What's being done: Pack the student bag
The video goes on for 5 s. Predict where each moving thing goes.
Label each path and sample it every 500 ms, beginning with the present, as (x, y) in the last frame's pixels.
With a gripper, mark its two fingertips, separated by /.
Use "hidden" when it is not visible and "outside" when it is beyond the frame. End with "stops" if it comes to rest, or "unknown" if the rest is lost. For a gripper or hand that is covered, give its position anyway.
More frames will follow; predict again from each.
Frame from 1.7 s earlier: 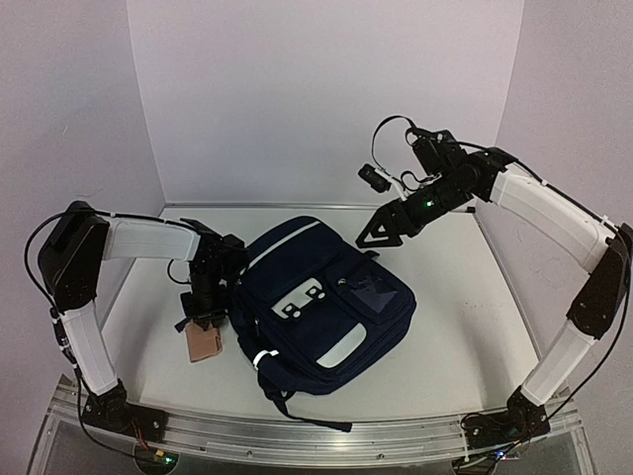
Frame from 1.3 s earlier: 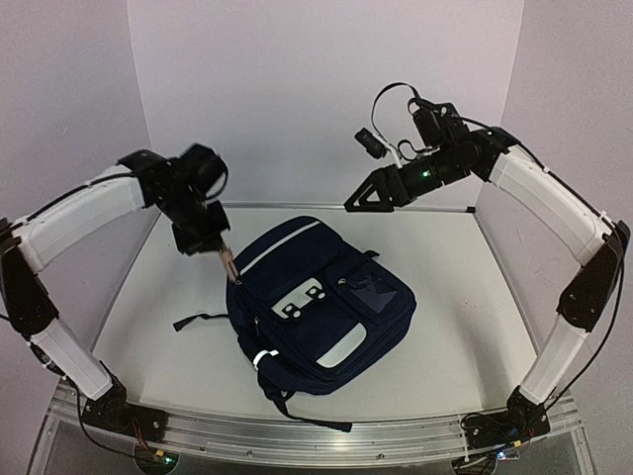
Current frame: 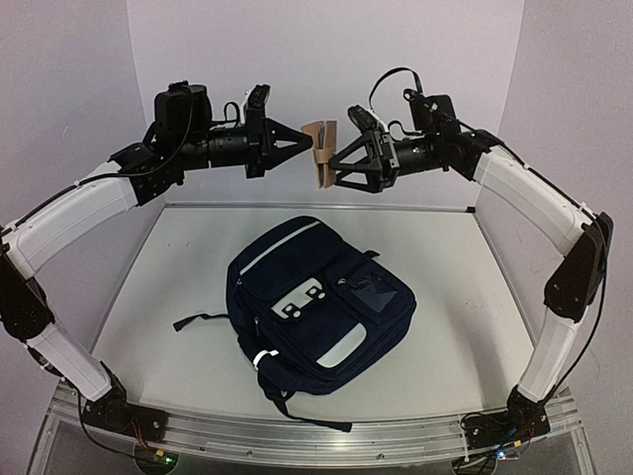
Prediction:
tan leather wallet: (321, 153) (323, 140) (318, 128) (321, 143) (321, 186) (319, 201) (294, 230) (259, 257) (249, 256) (244, 259) (238, 264)
left gripper: (312, 143)/(313, 140) (311, 127)/(312, 122) (295, 125)/(296, 115) (284, 145)/(293, 123) (275, 163)/(298, 139) (300, 197)/(321, 184) (285, 218)/(293, 216) (250, 246)/(256, 244) (240, 247)/(246, 245) (235, 250)/(241, 248) (230, 255)/(236, 253)
right gripper: (329, 163)/(335, 183) (325, 163)/(325, 178) (332, 157)/(333, 165) (340, 171)/(341, 178) (340, 212)/(342, 219) (339, 227)/(342, 233) (342, 243)/(346, 250) (340, 276)/(346, 283) (319, 299)/(326, 305) (297, 296)/(303, 300) (294, 294)/(299, 299)

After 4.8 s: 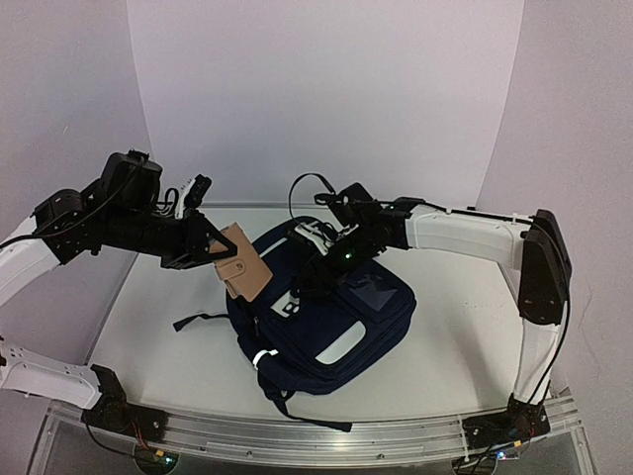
tan leather wallet: (240, 262) (236, 265) (250, 272) (264, 280) (272, 283) (264, 275) (258, 268) (260, 268) (262, 267) (265, 266) (269, 265)
left gripper: (231, 253)/(237, 251) (228, 256)/(233, 254) (243, 264)/(249, 262) (258, 271)/(265, 269) (267, 275)/(274, 273) (259, 267)/(266, 265) (253, 261)/(259, 259) (255, 261)/(261, 259) (256, 261)/(262, 259) (259, 259)/(265, 257) (263, 258)/(268, 256)
right gripper: (291, 292)/(297, 297) (298, 296)/(303, 301) (292, 283)/(296, 288) (285, 270)/(290, 275) (284, 261)/(290, 268) (301, 265)/(310, 275) (312, 270)/(323, 283) (305, 282)/(316, 291) (302, 290)/(312, 297) stops

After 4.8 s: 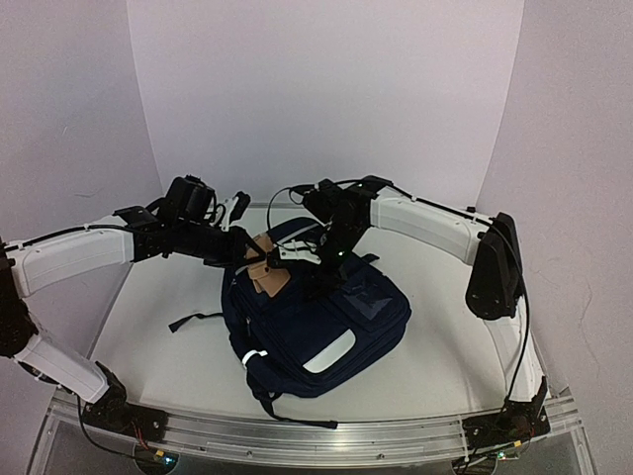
tan leather wallet: (266, 265) (272, 265) (277, 264) (278, 265) (279, 266) (279, 267) (278, 267) (278, 267) (279, 267) (284, 270) (288, 281)
navy blue backpack: (312, 309) (314, 312) (317, 315) (318, 317) stops
left gripper: (260, 258)/(266, 256) (265, 258)/(271, 256) (269, 258)/(275, 256) (270, 259)/(276, 257) (271, 260)/(277, 258) (271, 260)/(277, 258) (271, 260)/(277, 258) (271, 260)/(277, 258) (272, 260)/(278, 258) (276, 262)/(282, 260) (281, 273)/(287, 271)
right gripper: (305, 293)/(313, 299) (303, 290)/(312, 294) (304, 291)/(313, 294) (307, 305)/(318, 308) (310, 320)/(323, 322) (308, 315)/(321, 317) (304, 306)/(318, 310) (303, 303)/(315, 306) (310, 303)/(317, 304) (319, 295)/(324, 296) (322, 297)/(327, 298)

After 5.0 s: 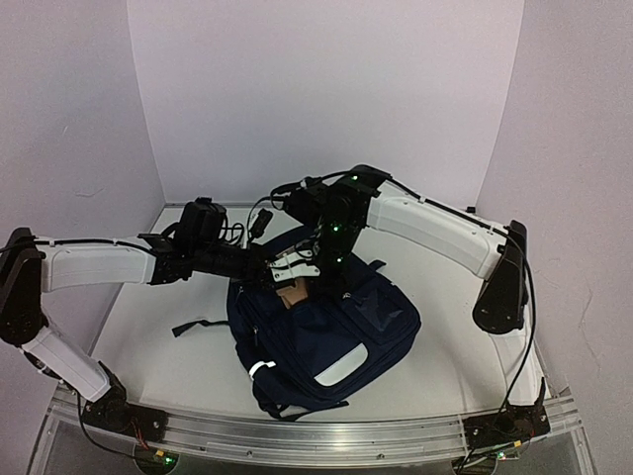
tan leather wallet: (289, 282) (292, 293) (299, 299) (309, 298) (298, 301) (301, 305) hidden hidden hidden hidden hidden
navy blue backpack: (320, 320) (321, 320) (324, 320) (329, 321) (326, 321) (326, 321) (326, 321) (328, 313) (328, 307) stops
left gripper: (282, 274)/(288, 272) (286, 286)/(292, 284) (295, 293)/(301, 292) (310, 295)/(315, 293) (298, 297)/(305, 293) (285, 286)/(291, 279) (295, 306)/(300, 302) (276, 274)/(282, 269) (280, 257)/(285, 252) (291, 256)/(296, 251) (292, 271)/(297, 267)
right gripper: (322, 297)/(327, 298) (324, 296)/(329, 297) (326, 295)/(331, 296) (329, 296)/(334, 297) (326, 295)/(331, 296) (326, 295)/(331, 296) (326, 296)/(331, 297) (330, 280)/(335, 282) (335, 265)/(347, 267) (343, 251)/(359, 255) (356, 243)/(363, 247)

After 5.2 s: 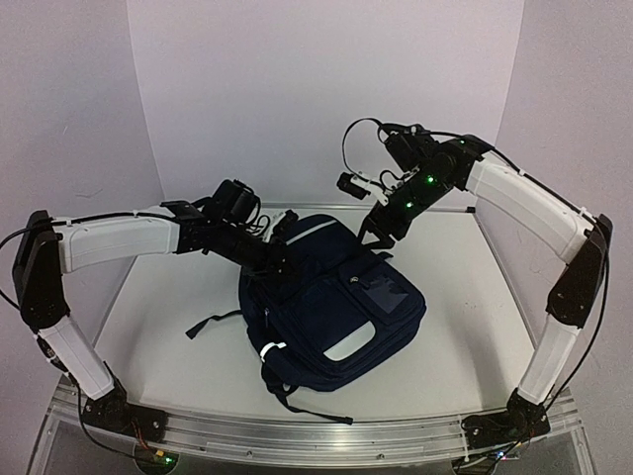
navy blue backpack: (328, 304) (328, 304) (330, 304) (331, 304) (330, 304) (325, 300) (323, 294) (326, 292) (325, 295) (321, 297) (318, 292)
left gripper: (295, 276)/(300, 272) (308, 298)/(314, 293) (303, 273)/(317, 265) (296, 252)/(318, 242) (276, 251)/(305, 237) (259, 266)/(293, 253) (246, 258)/(279, 246) (246, 236)/(277, 221) (252, 271)/(281, 258) (244, 294)/(273, 279) (232, 281)/(259, 261)
right gripper: (356, 244)/(363, 248) (364, 270)/(371, 272) (387, 273)/(393, 277) (403, 279)/(412, 284) (394, 295)/(416, 306) (378, 276)/(405, 290) (375, 234)/(401, 244) (392, 249)/(418, 259) (392, 276)/(415, 293) (379, 247)/(400, 266) (383, 238)/(405, 248)

